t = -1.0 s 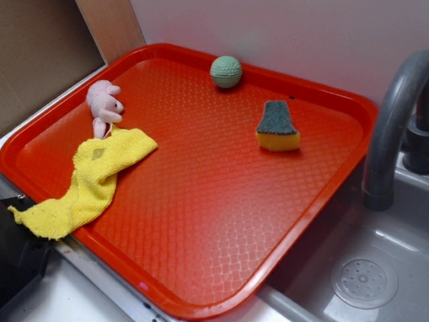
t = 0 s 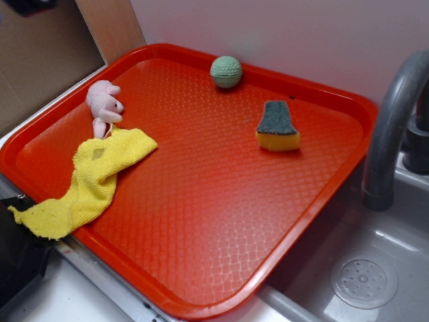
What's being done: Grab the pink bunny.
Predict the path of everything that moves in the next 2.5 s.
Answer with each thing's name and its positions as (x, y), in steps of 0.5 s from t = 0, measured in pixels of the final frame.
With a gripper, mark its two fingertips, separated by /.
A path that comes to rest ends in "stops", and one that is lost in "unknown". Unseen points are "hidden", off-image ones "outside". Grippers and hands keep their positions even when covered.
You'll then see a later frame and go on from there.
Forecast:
pink plush bunny: (104, 106) (104, 106) (104, 106) (102, 105) (99, 107) (83, 63)
robot's right gripper: outside (58, 33)/(104, 18) (72, 61)/(117, 51) (86, 88)/(129, 83) (93, 101)/(130, 95) (93, 57)/(117, 55)

